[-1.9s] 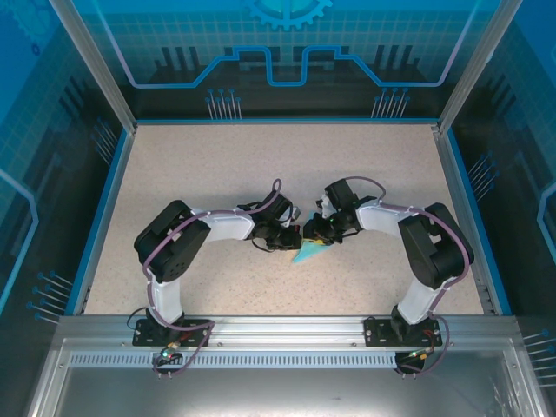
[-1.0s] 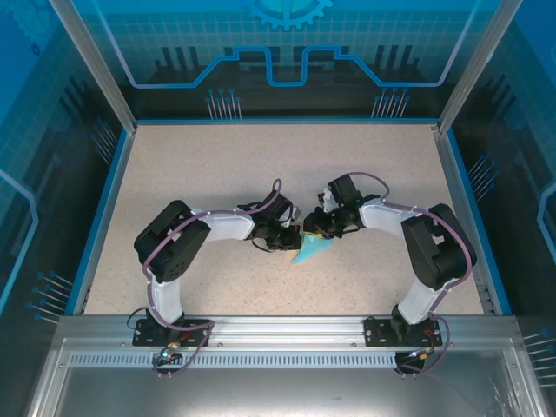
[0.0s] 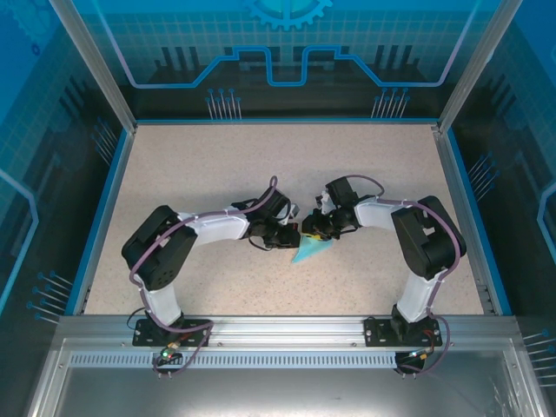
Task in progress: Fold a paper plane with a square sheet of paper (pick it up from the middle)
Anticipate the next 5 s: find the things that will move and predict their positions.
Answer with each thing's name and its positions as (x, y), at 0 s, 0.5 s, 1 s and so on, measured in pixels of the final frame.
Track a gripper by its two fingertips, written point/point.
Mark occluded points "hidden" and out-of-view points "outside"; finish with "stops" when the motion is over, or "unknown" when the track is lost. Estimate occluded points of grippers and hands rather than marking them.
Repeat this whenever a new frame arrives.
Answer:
robot's left gripper: (298, 246)/(298, 246) (296, 247)/(303, 247) (298, 249)/(300, 249) (299, 251)/(299, 251) (299, 251)/(299, 251) (298, 251)/(299, 251) (296, 250)/(301, 250) (295, 255)/(299, 255) (295, 256)/(297, 256) (294, 257)/(296, 257) (290, 256)/(295, 257)

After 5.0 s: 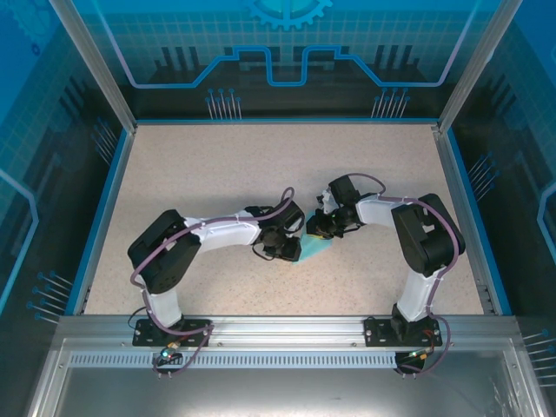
robot's left gripper: (290, 257)/(295, 258) (301, 249)/(304, 250) (298, 258)/(299, 259) (297, 259)/(298, 259) (298, 259)/(298, 259) (298, 259)/(299, 259) (305, 249)/(308, 250) (308, 244)/(310, 244) (309, 244)/(311, 244) (308, 245)/(309, 245) (303, 249)/(304, 250)
robot's right gripper: (307, 234)/(310, 235) (307, 234)/(310, 235) (308, 234)/(310, 235) (308, 234)/(311, 235) (311, 231)/(314, 233) (318, 225)/(320, 227) (320, 222)/(323, 223) (321, 221)/(323, 222) (323, 218)/(326, 220) (331, 208)/(334, 210) (334, 204)/(337, 206)

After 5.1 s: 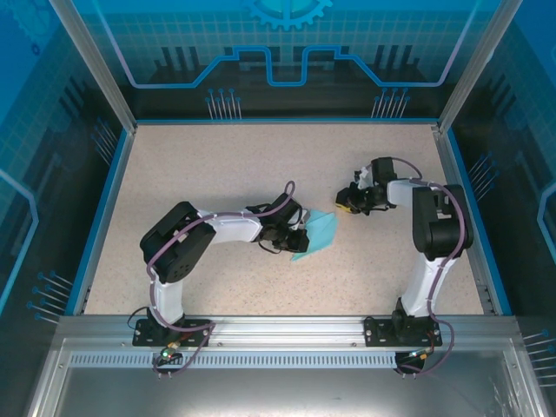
light blue folded paper: (317, 232) (312, 236) (308, 241) stops
robot's left gripper: (303, 249)/(305, 250) (300, 251)/(303, 252) (294, 256)/(298, 257) (290, 263)/(292, 264) (285, 267)/(287, 267) (284, 268)/(285, 268) (283, 269)/(283, 269) (285, 268)/(287, 269) (288, 266)/(294, 268) (285, 253)/(292, 255) (284, 249)/(292, 252)
robot's right gripper: (335, 203)/(337, 205) (313, 228)/(315, 229) (309, 233)/(312, 235) (309, 234)/(312, 235) (310, 234)/(312, 236) (310, 235)/(312, 236) (310, 235)/(312, 236) (316, 230)/(320, 233) (319, 231)/(327, 236) (312, 234)/(321, 239) (307, 233)/(314, 238)

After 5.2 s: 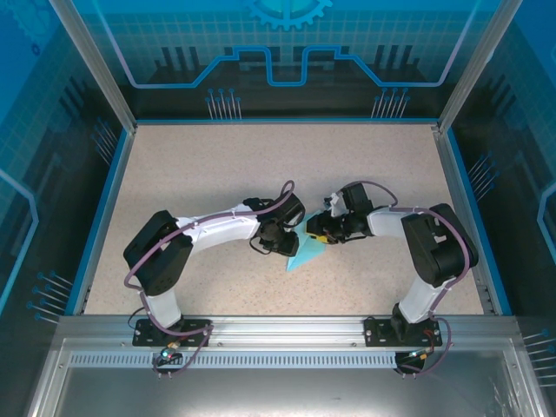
light blue folded paper: (307, 240) (307, 239) (308, 231) (307, 223) (302, 211) (298, 202) (297, 200) (296, 197) (293, 201) (288, 208) (286, 219)
robot's left gripper: (283, 250)/(291, 252) (277, 250)/(288, 253) (276, 244)/(291, 248) (276, 245)/(293, 252) (271, 223)/(284, 221) (279, 215)/(287, 212) (285, 208)/(289, 205) (286, 208)/(287, 208) (284, 209)/(286, 209) (267, 205)/(269, 206) (275, 229)/(277, 231)
robot's right gripper: (305, 232)/(312, 236) (302, 232)/(305, 235) (303, 225)/(303, 225) (302, 218)/(303, 218) (298, 204)/(298, 204) (295, 192)/(295, 192) (294, 188)/(295, 188) (295, 190)/(296, 190) (297, 193)/(301, 196) (313, 196)/(321, 199) (326, 191)/(334, 196)

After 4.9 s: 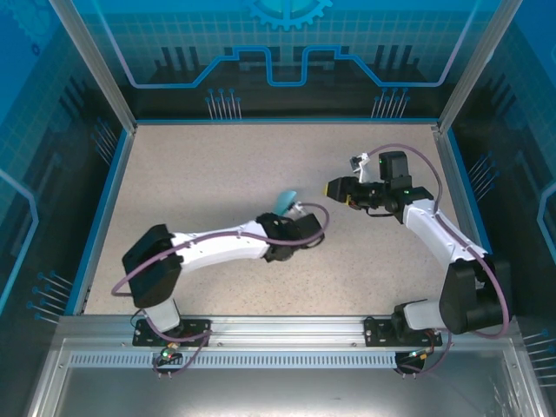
light blue folded paper: (284, 215) (294, 236) (297, 237) (294, 244) (291, 247) stops
robot's left gripper: (270, 225)/(271, 226) (284, 243)/(287, 248) (289, 247)/(294, 257) (294, 249)/(303, 263) (275, 230)/(289, 238) (271, 259)/(276, 261) (281, 267)/(282, 268) (284, 272)/(285, 272) (286, 272)/(287, 272) (286, 272)/(287, 272) (275, 257)/(285, 258)
robot's right gripper: (324, 191)/(332, 196) (327, 194)/(334, 198) (315, 205)/(322, 209) (304, 224)/(310, 227) (305, 232)/(311, 234) (306, 234)/(311, 235) (307, 231)/(313, 232) (308, 238)/(312, 239) (294, 255)/(295, 256) (294, 262)/(294, 262) (294, 263)/(294, 263)

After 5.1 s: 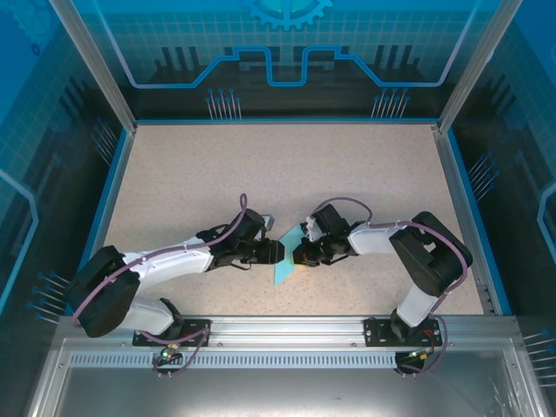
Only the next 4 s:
robot's left gripper: (272, 254)/(282, 254) (270, 255)/(280, 253) (275, 255)/(281, 254) (279, 253)/(280, 253) (281, 253)/(281, 253) (285, 253)/(287, 253) (289, 256)/(291, 257) (287, 258)/(290, 259) (293, 258)/(296, 259)

